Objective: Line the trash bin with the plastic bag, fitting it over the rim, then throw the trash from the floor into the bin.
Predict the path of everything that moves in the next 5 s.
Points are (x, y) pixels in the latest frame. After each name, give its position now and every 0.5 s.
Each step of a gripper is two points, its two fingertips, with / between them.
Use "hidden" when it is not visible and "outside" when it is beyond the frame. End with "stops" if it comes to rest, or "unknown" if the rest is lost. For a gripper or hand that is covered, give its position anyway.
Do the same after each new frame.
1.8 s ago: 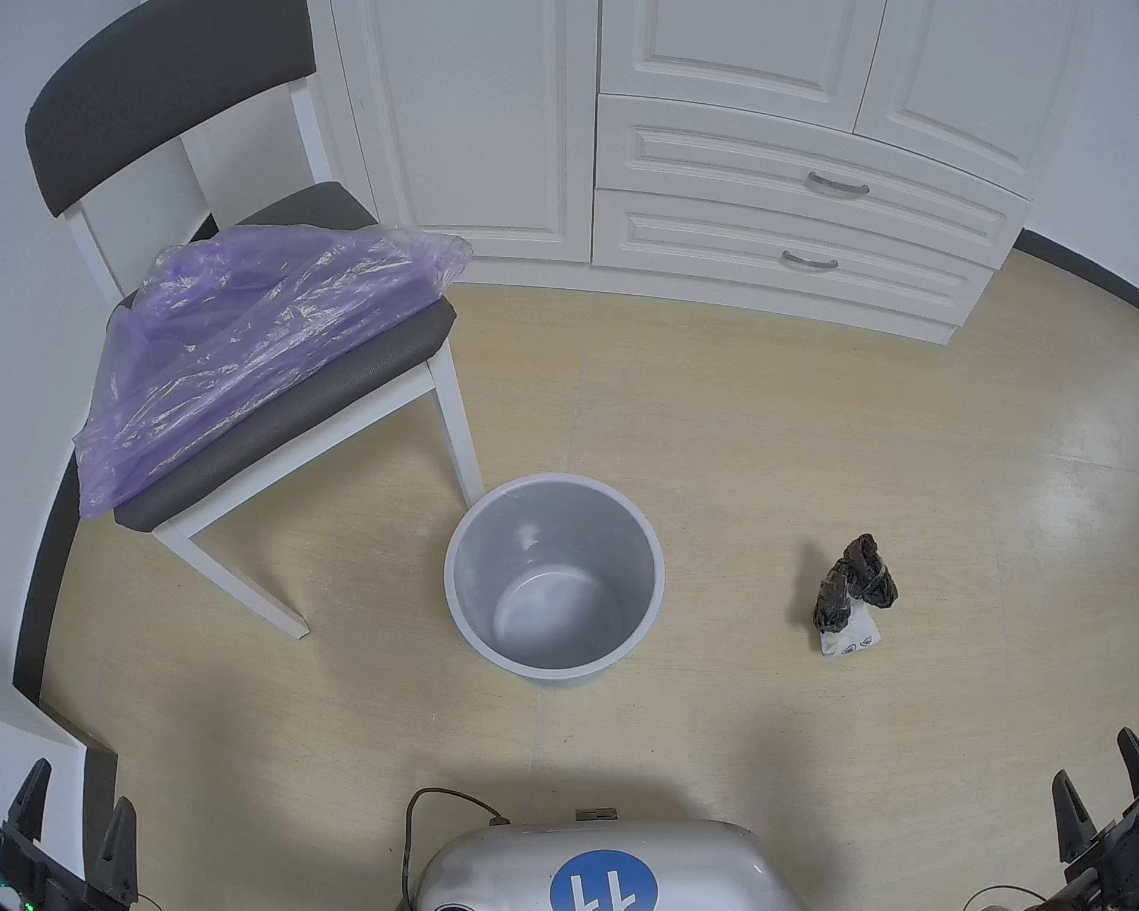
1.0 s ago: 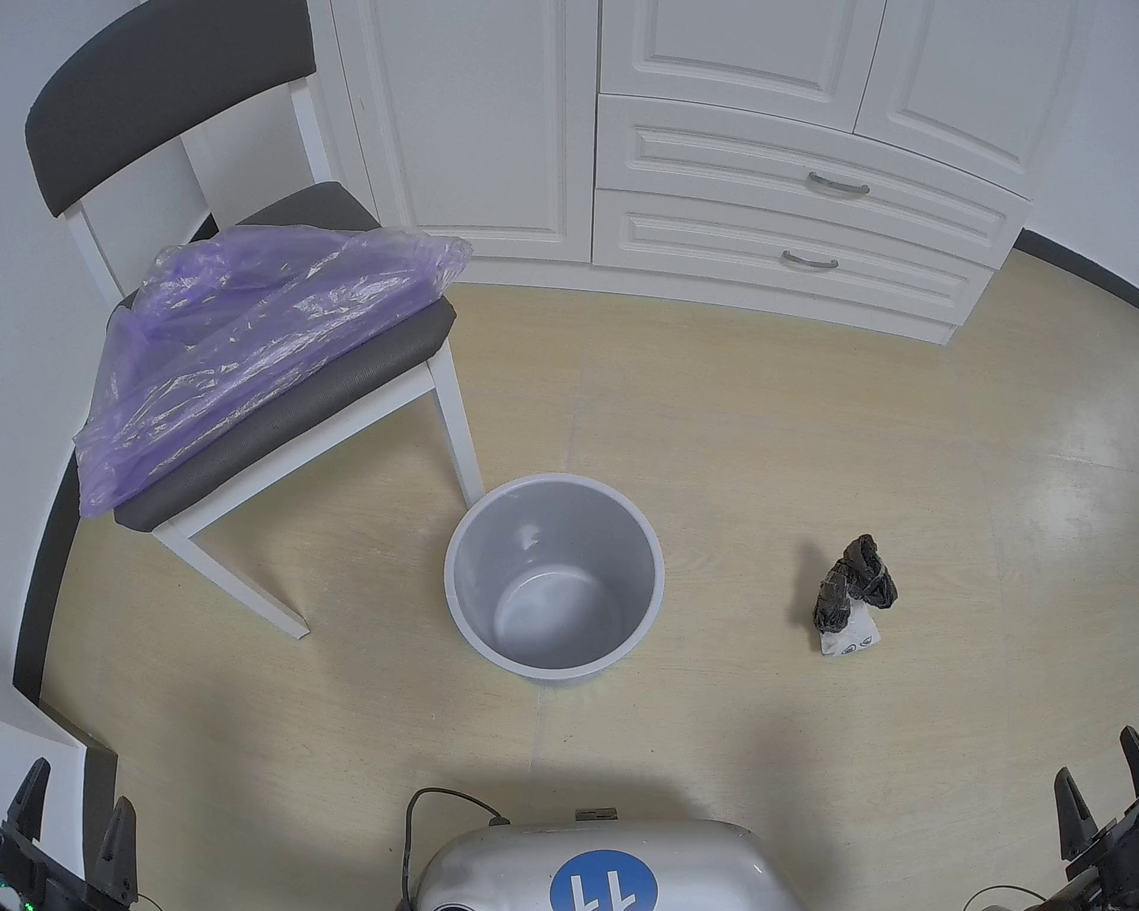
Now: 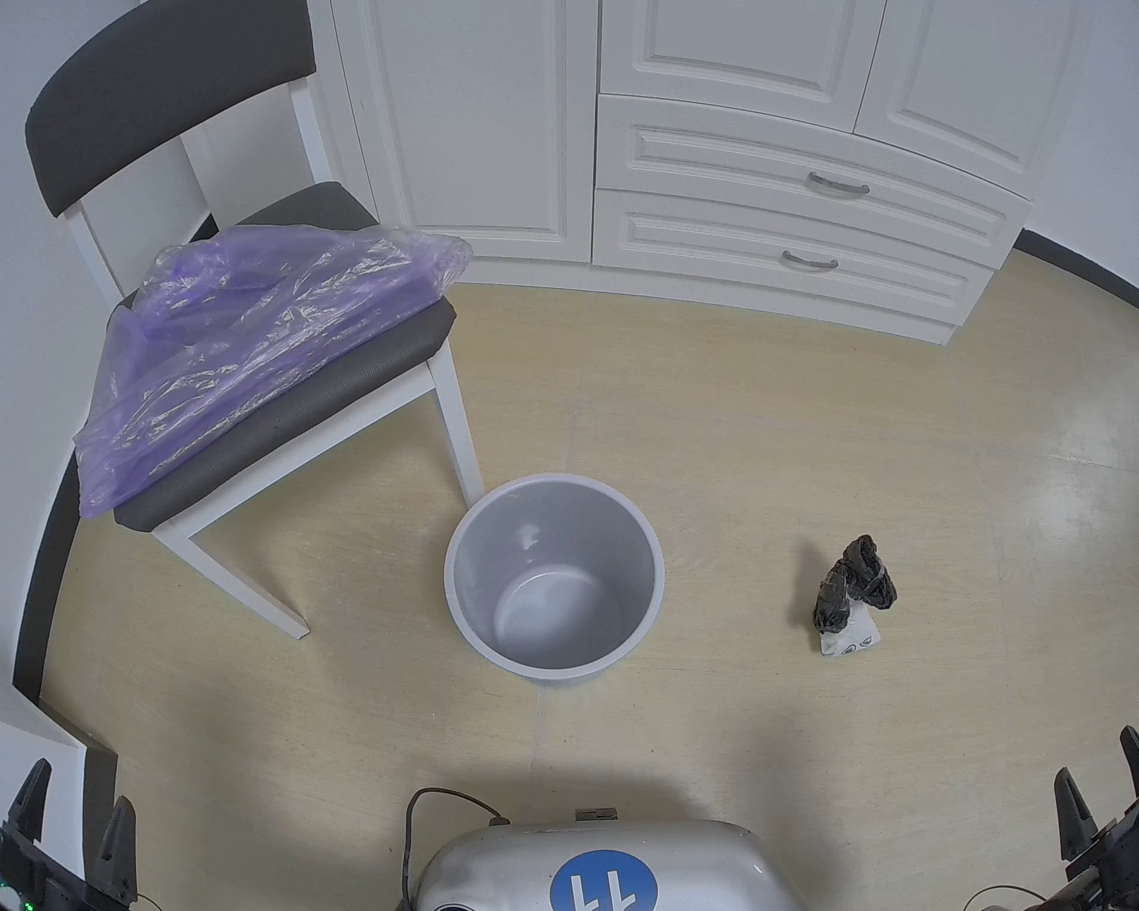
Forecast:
robot's left gripper: (47, 764)/(123, 798) (10, 722)/(85, 769) (1, 717)/(80, 772) outside/(44, 678) outside/(64, 586) (18, 490)/(86, 519) (36, 513)/(99, 532) (45, 498)/(111, 503) (44, 484)/(109, 479) (27, 450)/(89, 428) (33, 475)/(95, 457)
robot's right gripper: (1063, 773)/(1123, 733) (1059, 777)/(1123, 732) (1102, 747)/outside outside outside (1089, 279)/(1134, 354) (1009, 287)/(1068, 360) (998, 286)/(1059, 360) (1002, 285)/(1062, 358) (1010, 278)/(1068, 353) (1017, 271)/(1075, 348)

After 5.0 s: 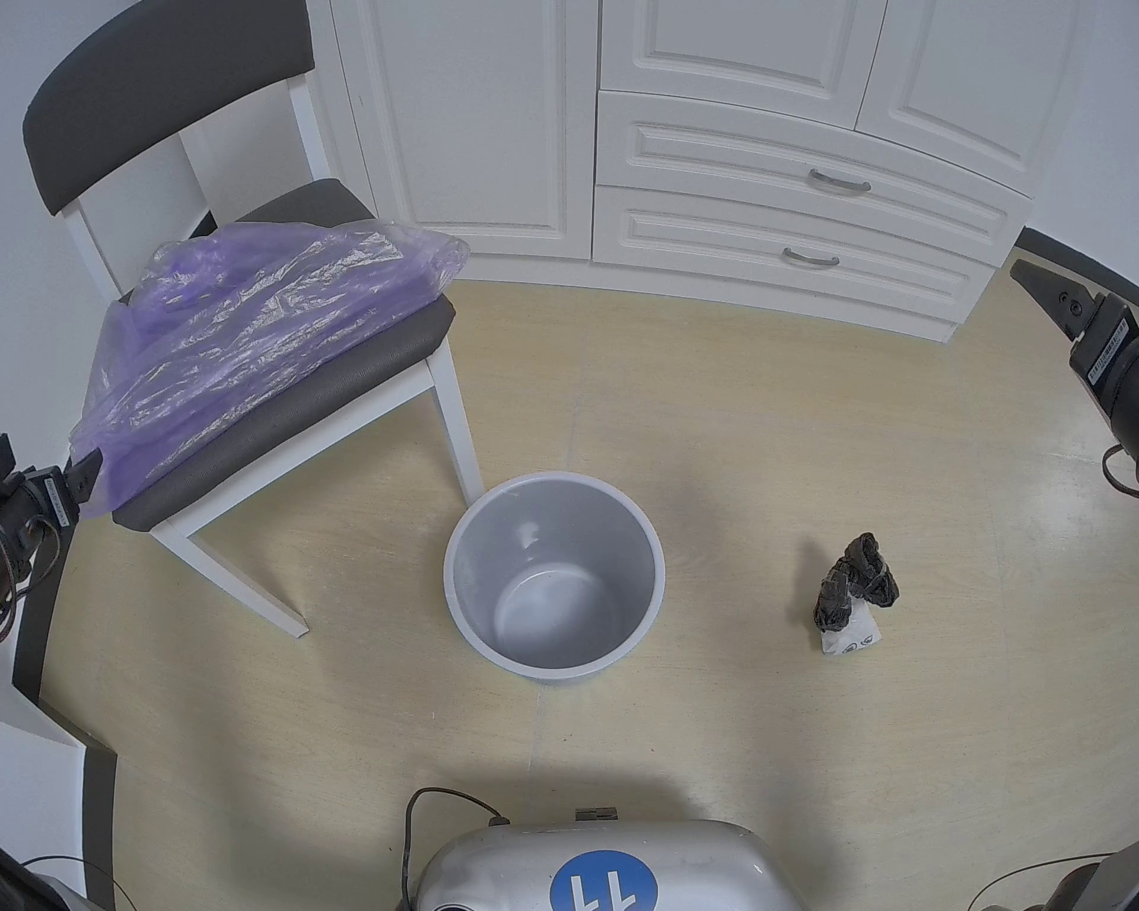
purple plastic bag: (244, 335) (244, 335) (244, 335) (244, 331) (242, 330) (241, 329) (243, 329) (248, 328) (263, 328) (281, 328) (286, 324)
robot's left gripper: (33, 475)/(95, 457) (54, 495)/(118, 483) (54, 484)/(117, 470) (50, 473)/(112, 453) (67, 455)/(85, 449) (77, 440)/(81, 439) (62, 410)/(65, 409) (55, 381)/(58, 381) (91, 369)/(96, 368) (136, 391)/(140, 391) (145, 359)/(150, 359)
robot's right gripper: (1017, 271)/(1075, 348) (1016, 275)/(1074, 351) (1015, 276)/(1073, 352) (1016, 274)/(1073, 351) (1012, 282)/(1070, 356) (971, 320)/(1041, 388) (918, 283)/(1014, 335) (923, 328)/(1029, 344) (972, 449)/(1073, 408) (971, 439)/(1065, 410) (1002, 339)/(1087, 345)

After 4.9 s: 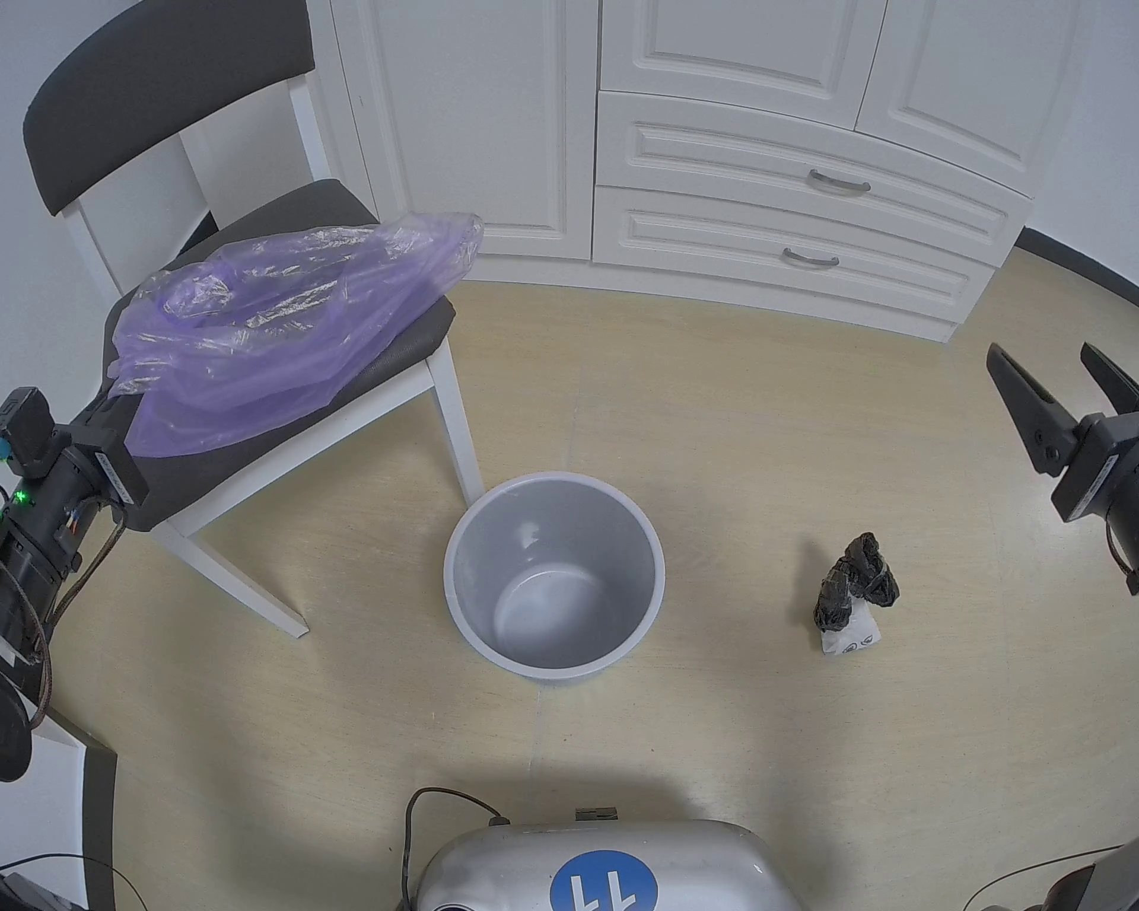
purple plastic bag: (281, 324) (307, 325) (325, 350) (340, 391) (354, 432) (350, 471) (335, 479) (322, 471) (314, 464) (311, 453) (310, 456)
robot's left gripper: (137, 373)/(141, 373) (178, 325)/(183, 326) (175, 307)/(180, 308) (148, 299)/(153, 301) (125, 300)/(129, 302) (100, 289)/(103, 291) (91, 281)/(94, 283) (96, 263)/(98, 264) (89, 229)/(90, 230) (85, 220)/(87, 220) (91, 218)/(92, 218)
robot's right gripper: (998, 350)/(1085, 350) (941, 352)/(1028, 365) (807, 458)/(919, 447) (738, 541)/(858, 512) (707, 658)/(816, 597) (676, 689)/(782, 636) (588, 671)/(687, 652) (553, 720)/(635, 701) (548, 753)/(630, 732) (543, 678)/(630, 674) (540, 689)/(627, 685)

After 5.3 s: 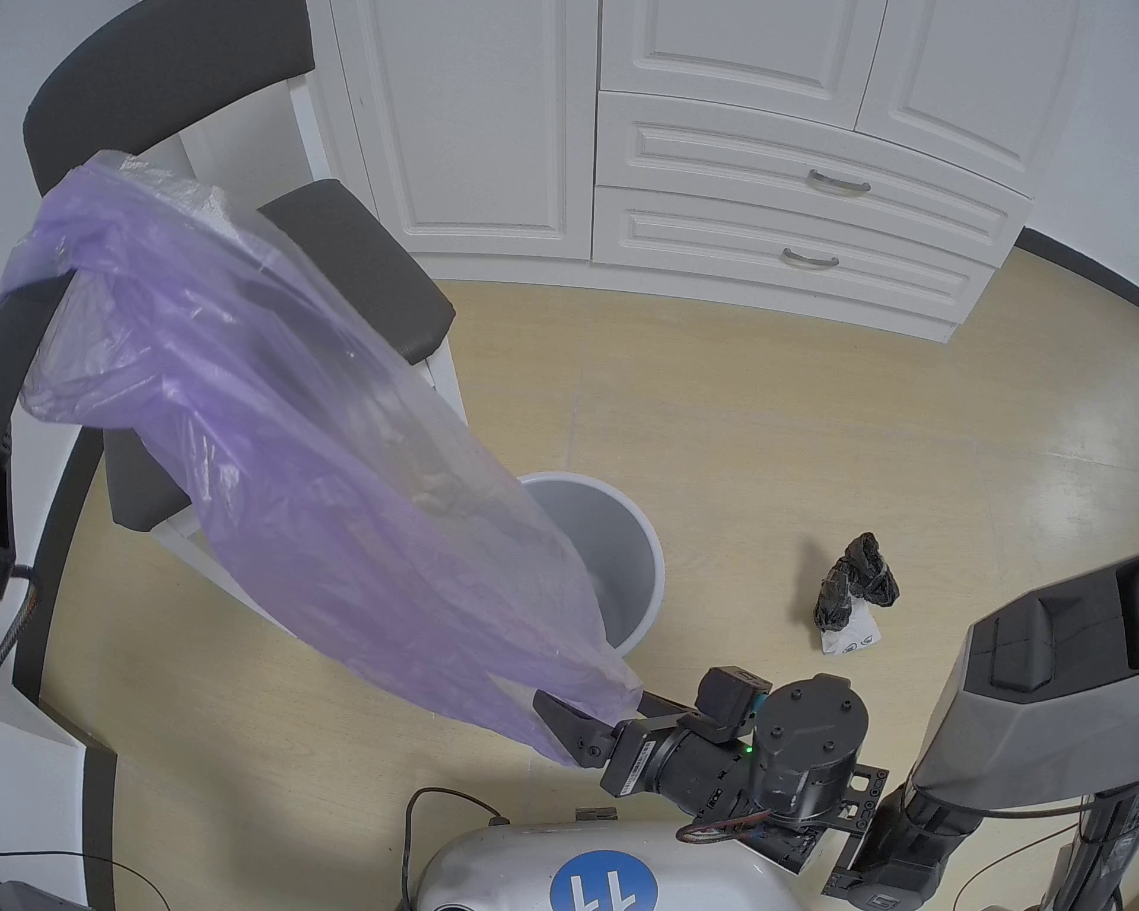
purple plastic bag: (310, 457) (307, 444) (305, 437) (326, 449) (388, 477) (460, 504) (532, 532) (622, 534) (626, 549) (616, 575) (603, 609)
robot's left gripper: (91, 218)/(92, 217) (80, 212)/(81, 211) (84, 219)/(85, 219) (92, 222)/(94, 222) (156, 308)/(160, 309) (198, 389)/(203, 392) (236, 462)/(242, 466) (294, 528)/(300, 531) (278, 513)/(284, 516) (266, 504)/(271, 507) (266, 502)/(271, 505)
robot's right gripper: (542, 698)/(628, 694) (556, 696)/(641, 692) (552, 686)/(637, 683) (598, 682)/(603, 682) (663, 579)/(667, 579) (728, 489)/(732, 490) (790, 481)/(795, 483) (921, 435)/(926, 436) (946, 561)/(951, 558) (961, 604)/(966, 600) (952, 643)/(957, 639)

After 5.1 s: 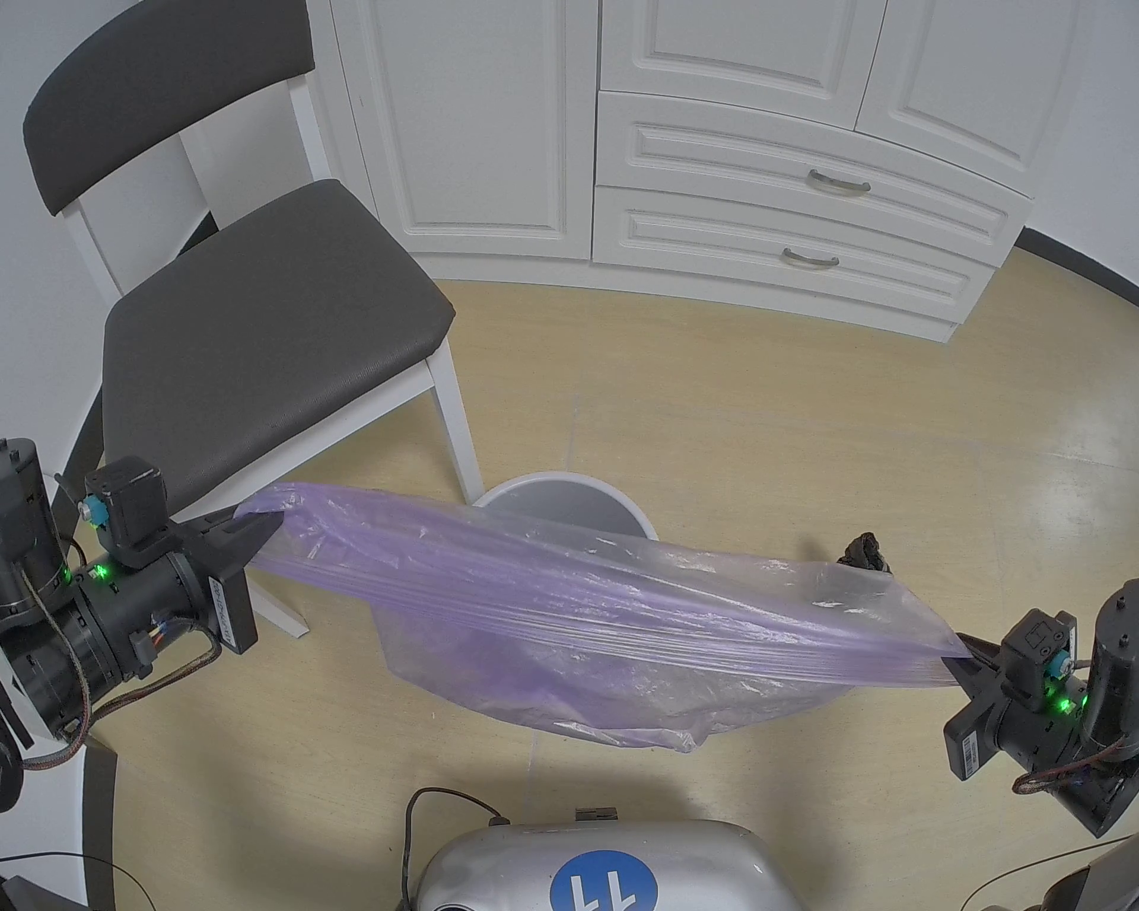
purple plastic bag: (600, 616) (578, 600) (466, 596) (462, 589) (498, 603) (538, 606) (579, 610) (591, 601) (596, 589) (653, 568) (676, 573)
robot's left gripper: (266, 503)/(271, 505) (252, 474)/(258, 477) (199, 378)/(204, 379) (185, 367)/(190, 368) (247, 451)/(253, 453) (304, 505)/(310, 507) (282, 503)/(287, 504) (274, 498)/(280, 499) (273, 481)/(278, 482) (442, 419)/(448, 421) (578, 460)/(587, 462)
robot's right gripper: (952, 645)/(957, 641) (942, 656)/(947, 652) (847, 705)/(852, 701) (854, 684)/(858, 681) (879, 635)/(884, 632) (898, 580)/(902, 578) (917, 578)/(921, 576) (926, 576)/(931, 574) (946, 585)/(950, 581) (869, 506)/(873, 503) (725, 520)/(730, 518)

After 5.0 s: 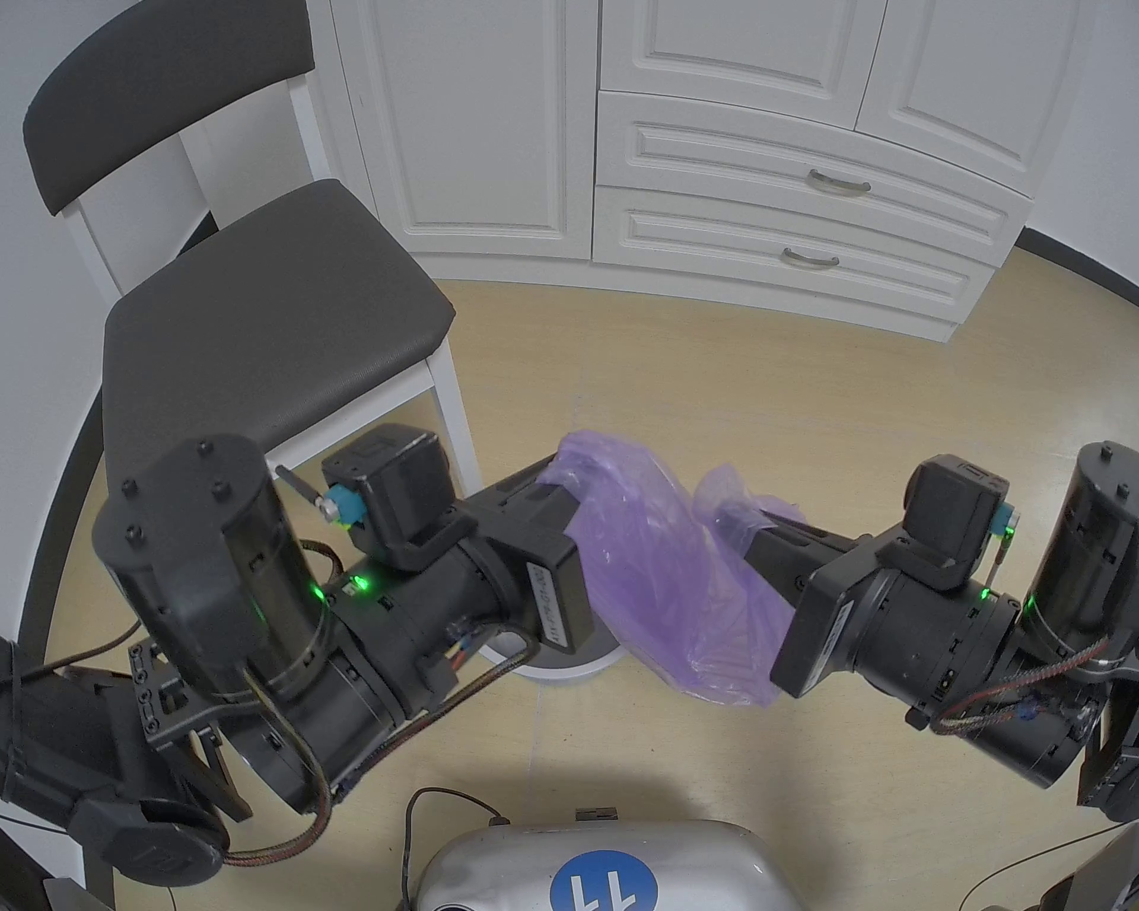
purple plastic bag: (676, 573) (635, 569) (594, 565) (553, 560) (551, 569) (549, 578) (550, 588) (556, 598) (553, 590) (551, 580) (555, 578)
robot's left gripper: (578, 460)/(587, 462) (533, 448)/(541, 449) (511, 447)/(518, 448) (500, 456)/(507, 457) (525, 469)/(531, 470) (512, 502)/(518, 503) (495, 510)/(501, 511) (507, 548)/(512, 548) (428, 517)/(433, 518) (378, 527)/(383, 528) (361, 530)/(365, 532)
robot's right gripper: (725, 520)/(730, 518) (663, 491)/(669, 491) (614, 479)/(619, 480) (609, 509)/(614, 509) (639, 486)/(644, 487) (617, 529)/(621, 529) (578, 534)/(582, 535) (597, 556)/(601, 557) (661, 533)/(665, 533) (721, 559)/(725, 558) (748, 577)/(751, 576)

